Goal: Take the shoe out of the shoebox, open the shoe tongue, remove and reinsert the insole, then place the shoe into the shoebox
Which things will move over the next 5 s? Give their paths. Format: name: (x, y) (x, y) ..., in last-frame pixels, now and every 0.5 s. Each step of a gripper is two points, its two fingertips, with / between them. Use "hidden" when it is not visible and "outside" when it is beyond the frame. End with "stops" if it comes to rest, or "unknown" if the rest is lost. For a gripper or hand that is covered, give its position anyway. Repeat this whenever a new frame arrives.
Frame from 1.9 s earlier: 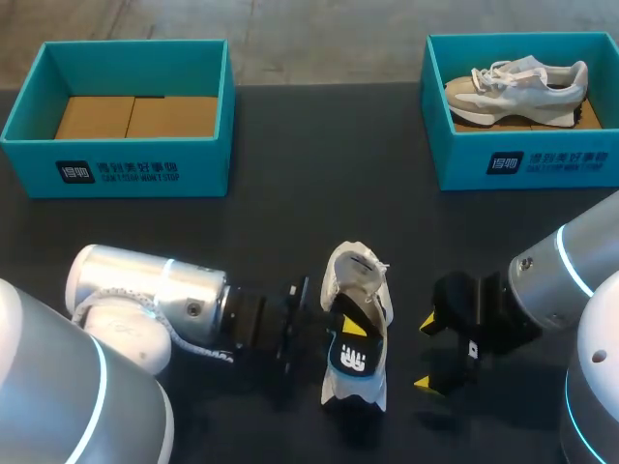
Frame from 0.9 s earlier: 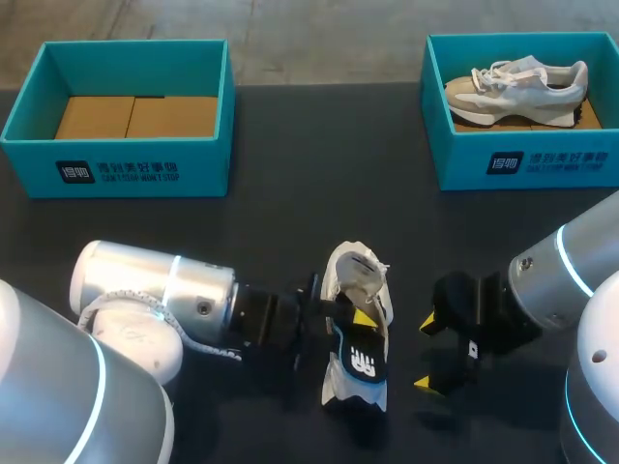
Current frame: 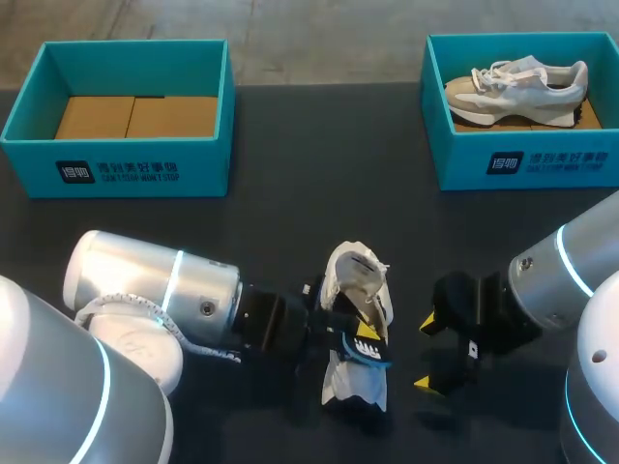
robot's left gripper: (377, 340)/(376, 344) (373, 337)/(372, 340) (371, 334)/(370, 337) (378, 328)/(374, 343) (373, 338)/(372, 343) (372, 341)/(370, 345) (369, 334)/(368, 337) (374, 331)/(369, 348) (365, 339)/(364, 343) (363, 335)/(362, 338) (372, 331)/(367, 347)

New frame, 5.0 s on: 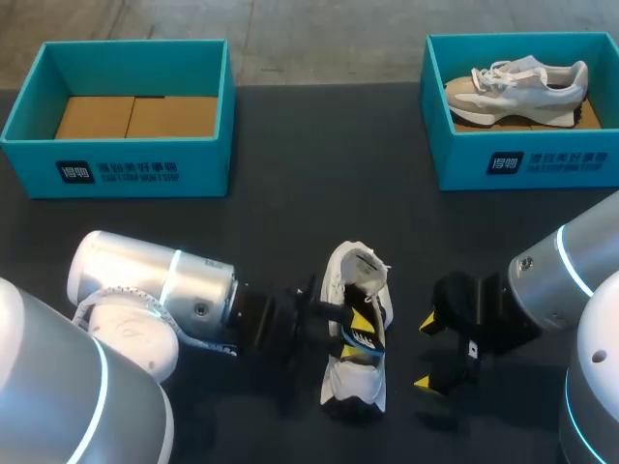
robot's left gripper: (372, 331)/(367, 347) (366, 341)/(365, 344) (367, 340)/(366, 343) (369, 339)/(365, 352) (359, 343)/(358, 346) (367, 334)/(361, 349) (361, 344)/(359, 347) (363, 339)/(362, 342) (373, 326)/(361, 355) (361, 322)/(345, 365) (339, 320)/(324, 358)

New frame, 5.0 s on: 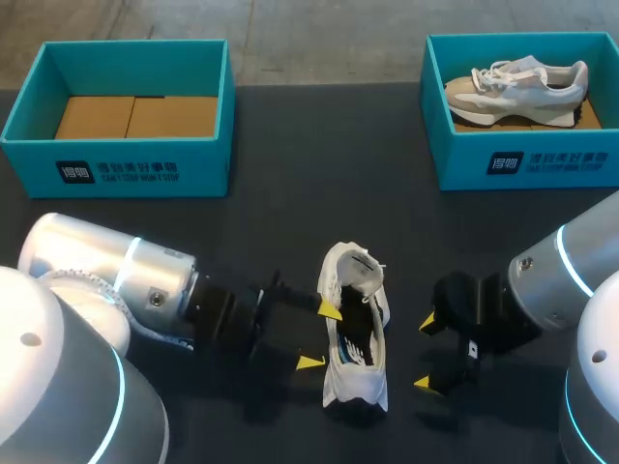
robot's left gripper: (339, 320)/(324, 358) (319, 310)/(300, 342) (286, 309)/(275, 322) (267, 315)/(266, 315) (269, 312)/(268, 312) (268, 313)/(268, 314) (279, 321)/(279, 321) (301, 338)/(300, 338) (317, 331)/(316, 331) (332, 327)/(331, 327) (339, 338)/(338, 338)
robot's right gripper: (421, 386)/(425, 336) (421, 386)/(425, 336) (421, 386)/(425, 336) (439, 380)/(441, 330) (484, 359)/(483, 310) (500, 351)/(494, 301) (518, 355)/(509, 305) (532, 356)/(520, 305) (541, 351)/(527, 302) stops

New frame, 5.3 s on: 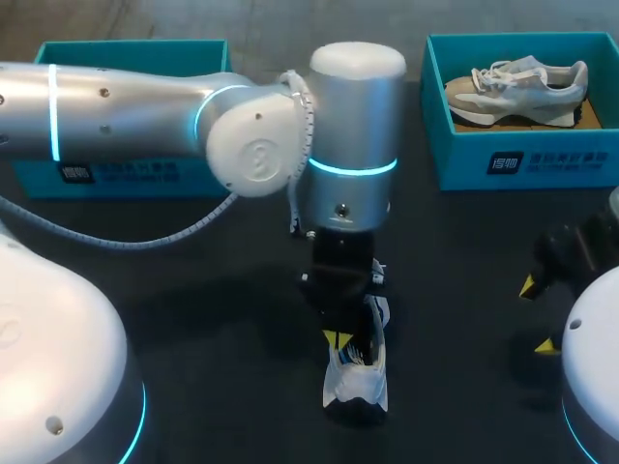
robot's left gripper: (338, 345)/(337, 345) (342, 354)/(341, 354) (343, 363)/(343, 363) (353, 373)/(353, 373) (356, 357)/(355, 357) (359, 375)/(358, 375) (360, 368)/(360, 368) (357, 384)/(356, 384) (361, 372)/(360, 372) (359, 377)/(358, 377) (363, 371)/(362, 370)

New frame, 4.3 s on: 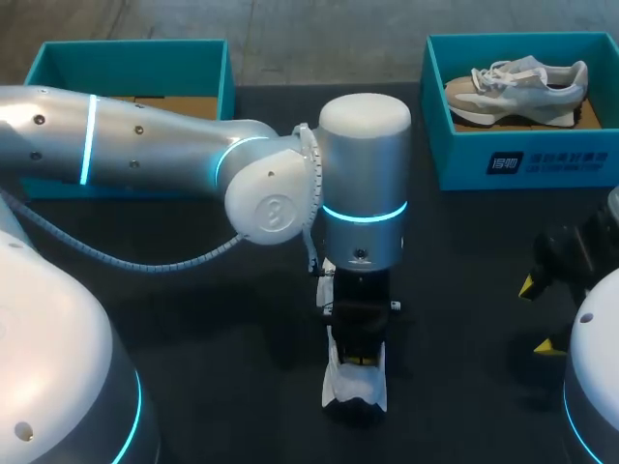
robot's left gripper: (361, 369)/(361, 369) (362, 376)/(362, 376) (362, 364)/(361, 364) (361, 340)/(360, 340) (358, 327)/(357, 327) (361, 328)/(353, 328) (370, 325)/(337, 321) (378, 321)/(323, 317) (374, 304)/(318, 302) (377, 272)/(321, 273) (363, 238)/(325, 241)

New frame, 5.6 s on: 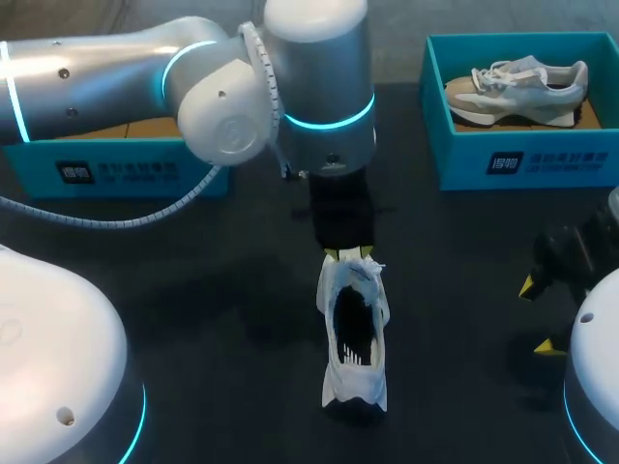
robot's left gripper: (360, 255)/(339, 257) (357, 291)/(341, 292) (361, 289)/(344, 290) (360, 306)/(346, 307) (355, 269)/(314, 275) (343, 245)/(284, 265) (353, 275)/(306, 310) (348, 284)/(324, 331) (357, 334)/(356, 386) (359, 350)/(360, 400) (359, 372)/(361, 422)

